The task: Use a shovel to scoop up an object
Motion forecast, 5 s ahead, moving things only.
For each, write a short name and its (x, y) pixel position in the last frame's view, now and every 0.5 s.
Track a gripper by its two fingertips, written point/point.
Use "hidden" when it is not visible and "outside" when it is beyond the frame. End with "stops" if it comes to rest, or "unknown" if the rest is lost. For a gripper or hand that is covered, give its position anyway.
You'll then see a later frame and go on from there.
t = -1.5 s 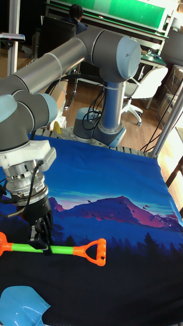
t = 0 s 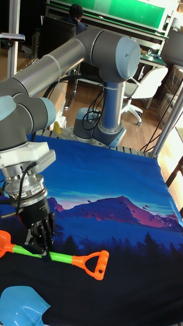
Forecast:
orange and green toy shovel: (38, 254) (36, 248) (34, 242) (34, 237) (37, 233) (37, 232) (34, 232) (33, 230) (32, 229) (29, 227) (27, 226)
black two-finger gripper: (46, 261)/(49, 253) (45, 254)/(47, 247) (43, 248)/(45, 240) (44, 242)/(45, 235) (47, 237)/(48, 230) (47, 235)/(48, 228) (44, 235)/(45, 227) (43, 233)/(44, 225) (42, 231)/(43, 224) (39, 230)/(40, 222) (36, 229)/(38, 221)

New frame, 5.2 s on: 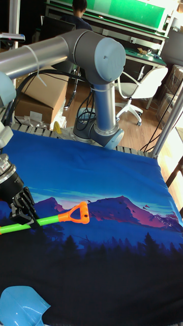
orange and green toy shovel: (26, 225) (20, 222) (15, 219) (13, 217) (13, 215) (10, 217) (6, 218) (10, 224) (14, 230) (17, 235) (17, 235)
black two-finger gripper: (35, 228)/(37, 221) (30, 225)/(31, 218) (25, 222)/(26, 215) (23, 220)/(24, 212) (23, 218)/(24, 211) (19, 220)/(20, 213) (15, 222)/(16, 214) (10, 223)/(13, 215) (4, 225)/(10, 216) (0, 226)/(7, 217) (0, 225)/(5, 221)

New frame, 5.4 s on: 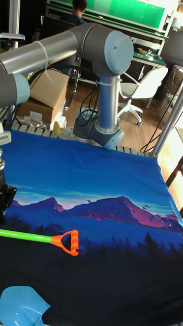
black two-finger gripper: (0, 224)/(3, 223) (3, 224)/(5, 224) (6, 225)/(8, 224) (9, 225)/(12, 225) (7, 226)/(9, 226) (3, 227)/(6, 227) (1, 228)/(4, 227) (0, 227)/(3, 227) (0, 226)/(2, 226) (1, 228)/(3, 228) (3, 232)/(6, 231)

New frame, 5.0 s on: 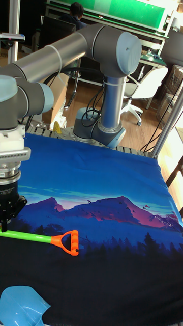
orange and green toy shovel: (17, 235) (17, 235) (17, 235) (17, 235) (17, 235) (17, 235) (17, 235) (17, 234) (17, 233) (17, 232) (23, 234)
black two-finger gripper: (3, 232)/(6, 231) (3, 236)/(13, 226) (3, 239)/(21, 221) (10, 242)/(25, 222) (18, 245)/(28, 223) (26, 247)/(31, 225) (30, 246)/(33, 231) (32, 244)/(33, 235) (33, 242)/(34, 234) (34, 240)/(35, 232) (40, 241)/(41, 233)

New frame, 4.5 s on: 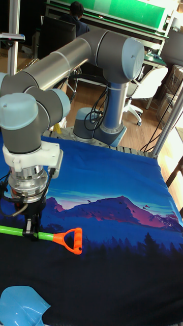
orange and green toy shovel: (17, 232) (23, 234) (28, 237) (34, 239) (36, 238) (38, 238) (35, 237) (32, 236) (29, 235) (25, 234) (25, 234)
black two-finger gripper: (34, 240)/(35, 232) (40, 241)/(41, 233) (46, 241)/(46, 233) (52, 242)/(52, 234) (54, 242)/(54, 233) (56, 241)/(56, 233) (53, 240)/(53, 232) (50, 239)/(50, 231) (46, 237)/(47, 229) (43, 236)/(44, 228) (42, 237)/(44, 228)

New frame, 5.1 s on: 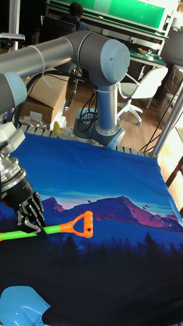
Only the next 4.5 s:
orange and green toy shovel: (25, 234) (22, 234) (18, 234) (11, 231) (11, 230) (10, 229) (10, 228) (9, 228) (8, 229) (7, 229)
black two-finger gripper: (42, 237)/(44, 229) (39, 238)/(41, 230) (35, 237)/(38, 230) (28, 235)/(31, 227) (28, 233)/(30, 225) (27, 232)/(29, 224) (26, 231)/(28, 223) (25, 230)/(27, 222) (24, 230)/(26, 222) (23, 230)/(25, 223)

